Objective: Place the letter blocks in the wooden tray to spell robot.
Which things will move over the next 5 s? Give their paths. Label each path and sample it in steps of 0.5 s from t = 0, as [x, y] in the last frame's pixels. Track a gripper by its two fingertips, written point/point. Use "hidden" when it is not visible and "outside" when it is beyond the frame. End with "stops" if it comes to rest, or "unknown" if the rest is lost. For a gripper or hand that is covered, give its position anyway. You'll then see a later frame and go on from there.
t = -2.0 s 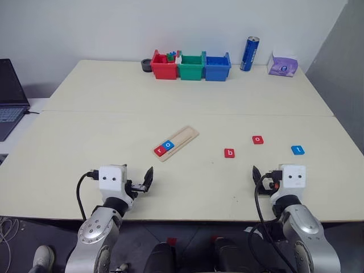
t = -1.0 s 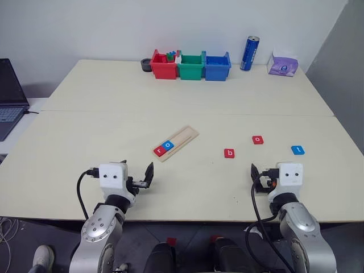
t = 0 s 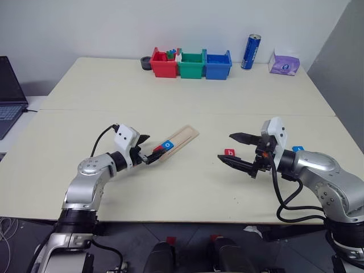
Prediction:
wooden tray: [176, 143] [176, 143] [176, 143] [177, 144] [175, 168] [184, 172] [188, 169] [190, 171] stops
red letter r block: [160, 151] [160, 151] [160, 151] [160, 151] [153, 168] [163, 169] [168, 167] stops
blue letter o block: [168, 145] [168, 145] [168, 145] [169, 145] [166, 166] [176, 169] [180, 166] [181, 168] stops
left gripper: [150, 136]/[166, 150] [156, 140]/[170, 153] [160, 143]/[173, 157] [160, 144]/[170, 157] [158, 159]/[160, 180] [169, 161]/[168, 182] [173, 158]/[173, 179] [175, 160]/[173, 181] [175, 156]/[172, 181] [168, 138]/[168, 162] [184, 142]/[196, 164]
right gripper: [217, 156]/[229, 136] [214, 155]/[226, 136] [212, 153]/[225, 134] [212, 153]/[224, 134] [213, 158]/[223, 137] [213, 159]/[223, 138] [213, 159]/[223, 137] [212, 158]/[222, 136] [212, 158]/[222, 136] [212, 156]/[224, 136] [222, 149]/[243, 139]

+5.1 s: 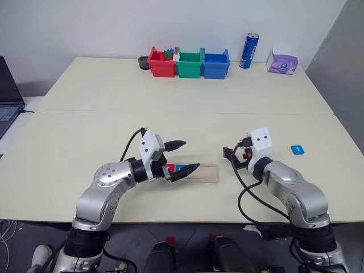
red letter b block: [229, 153] [229, 153] [230, 153] [232, 152] [239, 166] [241, 181] [242, 181] [242, 181] [232, 174] [222, 167] [210, 162]
left gripper: [187, 143]/[200, 164] [184, 145]/[198, 166] [183, 143]/[198, 164] [183, 141]/[198, 162] [188, 152]/[200, 176] [194, 162]/[202, 189] [194, 161]/[202, 188] [200, 164]/[202, 193] [191, 161]/[194, 190] [183, 158]/[185, 186] [175, 155]/[177, 182]
right gripper: [223, 148]/[246, 139] [221, 156]/[245, 149] [224, 155]/[242, 151] [227, 154]/[238, 152] [234, 168]/[245, 165] [236, 179]/[250, 172] [238, 163]/[254, 143] [238, 189]/[238, 164] [228, 181]/[229, 161] [218, 174]/[220, 158] [207, 169]/[209, 156]

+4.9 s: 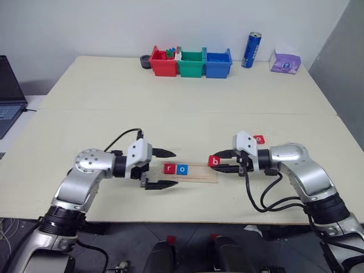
red letter b block: [214, 161] [197, 167] [192, 168] stops
left gripper: [176, 155]/[179, 183] [168, 154]/[170, 180] [169, 155]/[171, 182] [167, 154]/[169, 181] [167, 155]/[169, 182] [166, 154]/[168, 181] [166, 153]/[168, 180] [166, 153]/[168, 179] stops
right gripper: [210, 168]/[213, 155] [193, 173]/[195, 161] [189, 173]/[191, 162] [188, 173]/[189, 162] [189, 173]/[191, 162] [189, 174]/[191, 162] [188, 180]/[190, 157] [188, 168]/[190, 154] [190, 159]/[190, 157] stops

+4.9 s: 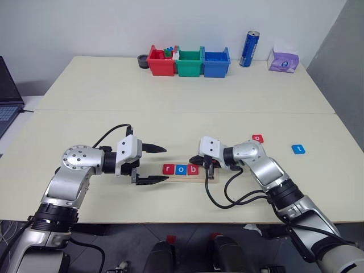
left gripper: [167, 151]/[169, 177] [167, 151]/[169, 177] [167, 151]/[169, 177] [167, 154]/[169, 180] [167, 155]/[168, 182] [167, 156]/[168, 182] [169, 155]/[171, 182] [180, 148]/[185, 175] [203, 136]/[213, 161] [207, 133]/[218, 158] [208, 134]/[220, 158]
right gripper: [189, 161]/[189, 159] [189, 163]/[189, 161] [195, 163]/[195, 161] [199, 166]/[199, 165] [198, 169]/[198, 167] [197, 170]/[197, 169] [203, 167]/[204, 164] [219, 153]/[225, 147] [239, 141]/[261, 137] [246, 140]/[271, 138] [251, 140]/[265, 139]

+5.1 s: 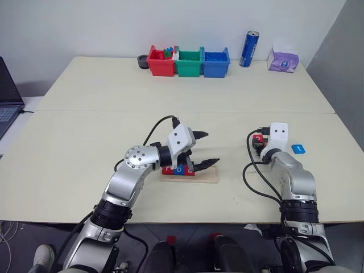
red letter o block: [258, 139] [252, 152] [242, 173] [239, 176] [239, 176] [239, 176] [234, 173] [206, 163] [201, 170] stops
left gripper: [209, 134]/[220, 159] [207, 143]/[216, 169] [204, 154]/[211, 182] [206, 154]/[212, 181] [207, 153]/[213, 181] [209, 155]/[213, 183] [205, 156]/[208, 185] [172, 154]/[175, 180] stops
right gripper: [253, 140]/[264, 139] [247, 153]/[258, 151] [233, 173]/[250, 168] [228, 177]/[249, 165] [232, 183]/[243, 165] [235, 188]/[238, 166] [232, 179]/[235, 168] [204, 169]/[206, 157] [200, 176]/[201, 164] [200, 176]/[201, 164] [200, 176]/[202, 161]

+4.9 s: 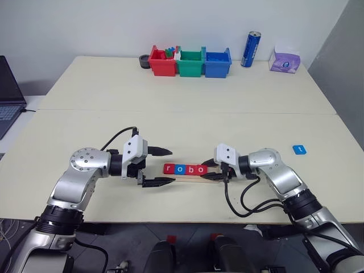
left gripper: [173, 154]/[176, 179] [174, 153]/[177, 179] [175, 154]/[178, 180] [175, 155]/[178, 181] [175, 155]/[178, 181] [176, 156]/[179, 182] [178, 155]/[182, 181] [185, 151]/[190, 179] [226, 131]/[235, 157] [238, 132]/[247, 158] [241, 133]/[249, 159]
right gripper: [200, 176]/[201, 164] [201, 172]/[204, 150] [208, 169]/[209, 165] [205, 170]/[206, 168] [205, 171]/[205, 169] [205, 171]/[205, 169] [210, 164]/[211, 163] [226, 152]/[227, 150] [284, 137]/[307, 135] [286, 147]/[311, 148] [292, 148]/[305, 149]

